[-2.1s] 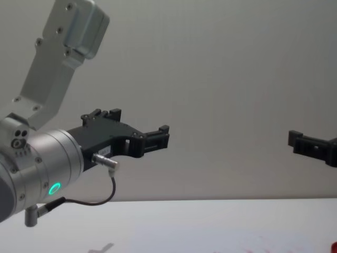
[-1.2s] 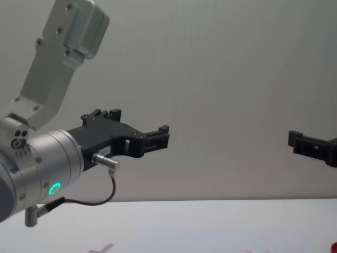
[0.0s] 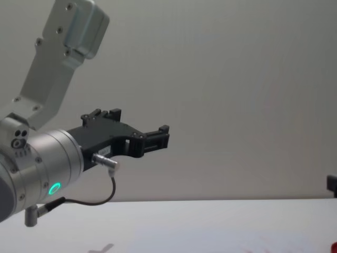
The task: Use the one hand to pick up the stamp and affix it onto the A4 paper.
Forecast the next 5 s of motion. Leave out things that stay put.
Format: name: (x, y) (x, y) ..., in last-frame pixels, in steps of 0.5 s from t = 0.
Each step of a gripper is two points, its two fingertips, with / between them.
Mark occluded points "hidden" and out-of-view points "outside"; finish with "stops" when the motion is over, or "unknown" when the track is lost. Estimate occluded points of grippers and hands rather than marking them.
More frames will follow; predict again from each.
wooden stamp: hidden hidden hidden hidden hidden hidden hidden hidden hidden (312, 223) (300, 242)
right gripper: (331, 182)/(336, 170) (336, 203)/(336, 192) (336, 218)/(336, 208) (336, 229)/(336, 219) (336, 236)/(336, 227) outside outside outside outside (306, 216)/(318, 213) (293, 236)/(305, 232)

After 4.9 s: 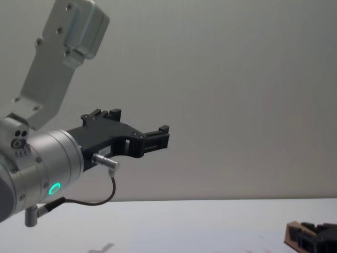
wooden stamp: (301, 240) (300, 249) (299, 252) (299, 252) (300, 251) (303, 238) (316, 219) (333, 224) (336, 236) hidden hidden
right gripper: (293, 233)/(305, 229) (291, 247)/(304, 243) (290, 252)/(302, 251) (290, 252)/(302, 252) (292, 250)/(304, 247) (296, 232)/(308, 227) (310, 212)/(322, 208) (331, 217)/(335, 212) outside outside (336, 240)/(336, 232)

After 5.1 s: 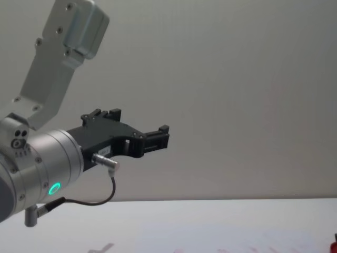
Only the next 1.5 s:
right gripper: (336, 240)/(336, 232) (331, 232)/(336, 223) (332, 223)/(336, 214) (332, 221)/(336, 212)

